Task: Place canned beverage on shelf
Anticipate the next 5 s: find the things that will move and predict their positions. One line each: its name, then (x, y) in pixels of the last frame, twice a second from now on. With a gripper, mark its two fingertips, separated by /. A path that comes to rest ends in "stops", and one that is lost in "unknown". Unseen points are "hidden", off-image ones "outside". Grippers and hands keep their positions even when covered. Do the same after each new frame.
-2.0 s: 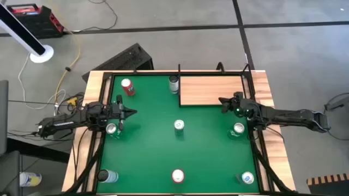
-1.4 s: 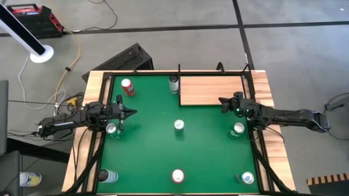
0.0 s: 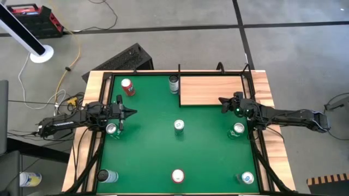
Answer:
robot's left gripper: (137, 112)/(137, 112) (137, 112)/(137, 112) (137, 109)/(137, 109) (134, 100)/(134, 100) (129, 93)/(129, 93) (128, 91)/(128, 91) (127, 90)/(127, 90) (129, 92)/(129, 92) stops
robot's right gripper: (219, 98)/(219, 98) (219, 98)/(219, 98) (219, 98)/(219, 98) (217, 98)/(218, 97) (214, 102)/(214, 101) (232, 114)/(233, 113) (238, 123)/(239, 123) (235, 127)/(241, 122) (234, 127)/(241, 119) (239, 130)/(236, 118) (239, 132)/(235, 120)

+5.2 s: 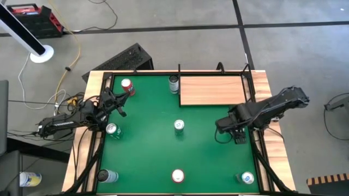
robot's right gripper: (237, 134)/(236, 122) (237, 132)/(245, 123) (238, 129)/(248, 124) (234, 130)/(243, 124) (236, 128)/(245, 123) (234, 128)/(243, 124) (235, 129)/(245, 124) (236, 129)/(245, 124) (234, 129)/(243, 124) stops

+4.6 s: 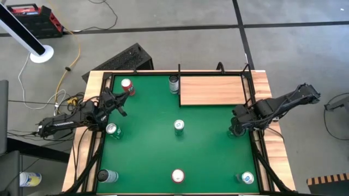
green soda can: (235, 130) (235, 130) (235, 130) (235, 130) (235, 130) (234, 131) (234, 133) (232, 133) (224, 118) (209, 95) (199, 85)
robot's right gripper: (236, 128)/(244, 122) (237, 129)/(244, 121) (235, 131)/(241, 122) (237, 129)/(243, 120) (238, 131)/(244, 122) (238, 134)/(243, 122) (237, 134)/(240, 121) (237, 134)/(240, 123) (227, 120)/(232, 110) (206, 88)/(210, 79) (195, 79)/(197, 70)

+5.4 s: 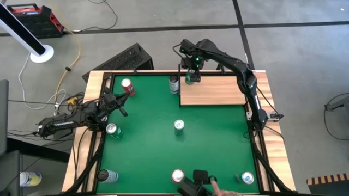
robot's left gripper: (129, 92)/(129, 92) (130, 93)/(130, 93) (130, 93)/(130, 93) (130, 93)/(130, 93) (130, 93)/(130, 93) (133, 98)/(133, 98) (133, 103)/(133, 103) (122, 79)/(129, 84) (123, 76)/(131, 81) (124, 78)/(131, 83) (124, 79)/(132, 84)
robot's right gripper: (193, 79)/(194, 69) (192, 80)/(193, 71) (192, 81)/(193, 71) (192, 81)/(193, 70) (197, 79)/(199, 68) (198, 93)/(199, 80) (196, 125)/(194, 110) (194, 132)/(191, 118) (194, 133)/(190, 118) (195, 132)/(191, 117) (194, 127)/(191, 112)

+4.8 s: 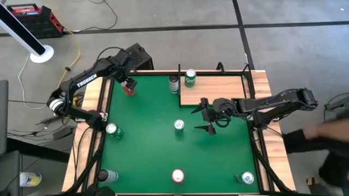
red soda can: (128, 87) (128, 87) (129, 87) (140, 88) (166, 85) (191, 88) (195, 94) (198, 100) (198, 100) (200, 96) (205, 88)
robot's left gripper: (124, 78)/(132, 83) (125, 81)/(132, 87) (126, 82)/(132, 87) (137, 79)/(142, 86) (163, 76)/(166, 86) (192, 80)/(192, 90) (196, 86)/(196, 95) (201, 91)/(198, 101) (201, 91)/(198, 101) (193, 83)/(191, 95) (180, 82)/(176, 95)
robot's right gripper: (194, 127)/(191, 113) (194, 126)/(191, 112) (193, 126)/(190, 112) (196, 122)/(194, 108) (204, 112)/(204, 98) (209, 103)/(212, 89) (205, 102)/(208, 89) (200, 105)/(200, 93) (198, 104)/(197, 93) (199, 100)/(200, 91) (202, 90)/(207, 83)

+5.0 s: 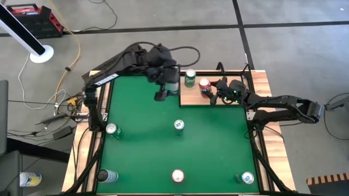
red soda can: (205, 88) (203, 85) (207, 88) (208, 87) (208, 86) (207, 84) (207, 84) (207, 84) (207, 84) (206, 84) (206, 79)
robot's left gripper: (180, 82)/(176, 95) (159, 80)/(160, 92) (150, 80)/(151, 92) (149, 82)/(150, 95) stops
robot's right gripper: (202, 90)/(207, 83) (199, 88)/(204, 81) (200, 90)/(207, 81) (204, 87)/(211, 78) (202, 86)/(207, 78) (202, 85)/(207, 77) (203, 86)/(208, 77) (203, 79)/(208, 70) (206, 94)/(206, 94) (207, 90)/(207, 90) (209, 84)/(209, 83)

